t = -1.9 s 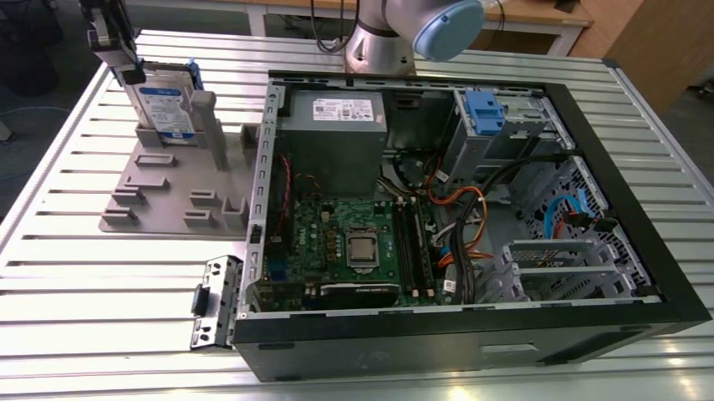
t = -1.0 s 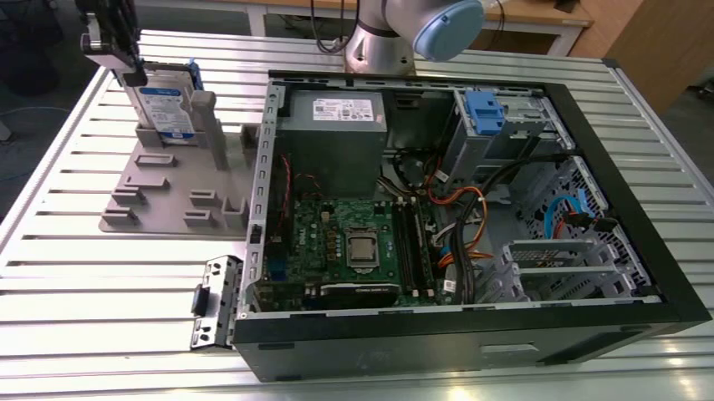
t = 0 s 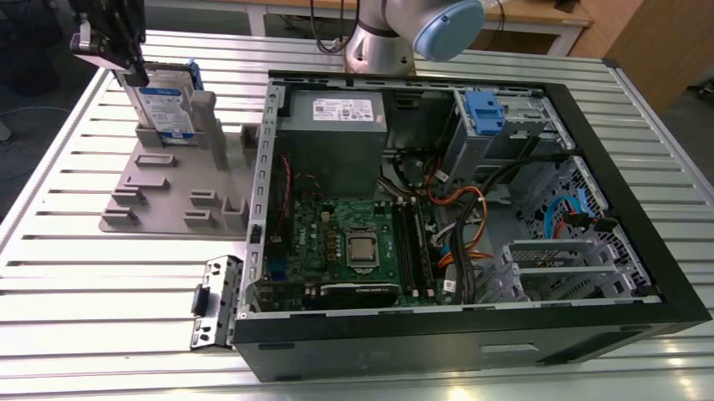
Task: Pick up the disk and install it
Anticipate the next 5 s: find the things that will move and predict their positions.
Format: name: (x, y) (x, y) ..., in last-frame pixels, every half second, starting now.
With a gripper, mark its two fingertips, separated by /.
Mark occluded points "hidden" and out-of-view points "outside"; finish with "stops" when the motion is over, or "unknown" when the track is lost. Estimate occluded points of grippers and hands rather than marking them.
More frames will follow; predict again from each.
gripper: (144, 87)/(144, 87) (144, 87)/(144, 87) (145, 87)/(145, 87) (145, 87)/(145, 87) (147, 84)/(143, 89) (150, 79)/(139, 94) (152, 75)/(136, 96) (152, 75)/(136, 96) (154, 70)/(139, 90) (156, 66)/(141, 86) (157, 65)/(141, 84)

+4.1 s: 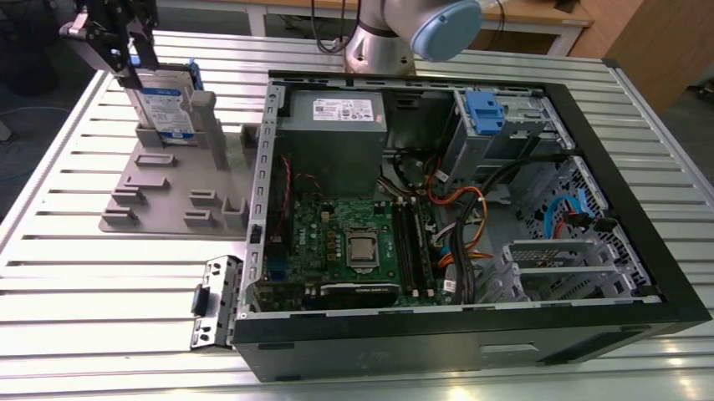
gripper: (155, 69)/(139, 89) (157, 66)/(141, 85) (157, 65)/(142, 84) (158, 63)/(142, 83) (158, 60)/(143, 79) (157, 56)/(142, 75) (155, 54)/(141, 73) (154, 56)/(142, 75) (154, 58)/(142, 77) (154, 62)/(143, 81) (155, 67)/(146, 86)

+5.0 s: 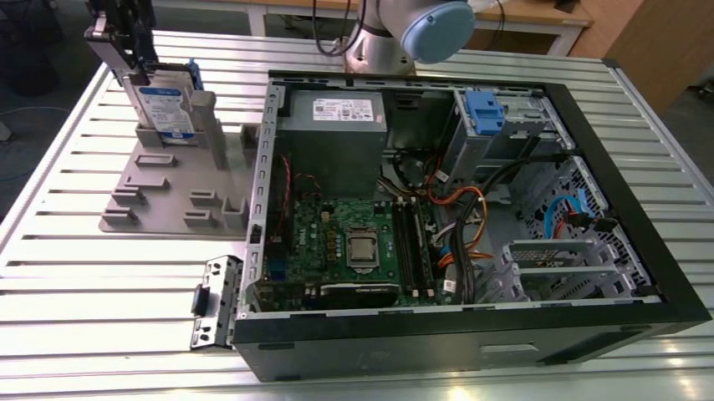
gripper: (155, 67)/(146, 86) (158, 71)/(149, 90) (160, 76)/(152, 95) (161, 81)/(154, 100) (162, 82)/(154, 101) (162, 82)/(154, 101) (161, 85)/(155, 99) stops

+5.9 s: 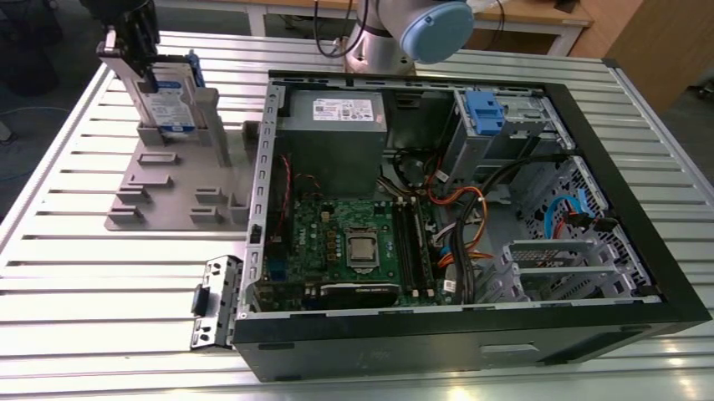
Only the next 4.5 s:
hard disk in blue caddy: (165, 94) (165, 92) (164, 90) (164, 88) (163, 86) (163, 85) (162, 83) (161, 80) stops
gripper: (158, 81)/(153, 92) (158, 79)/(153, 91) (157, 77)/(152, 89) (156, 75)/(151, 87) (155, 73)/(150, 85) (154, 71)/(149, 83) (153, 68)/(148, 80) (152, 66)/(147, 78) stops

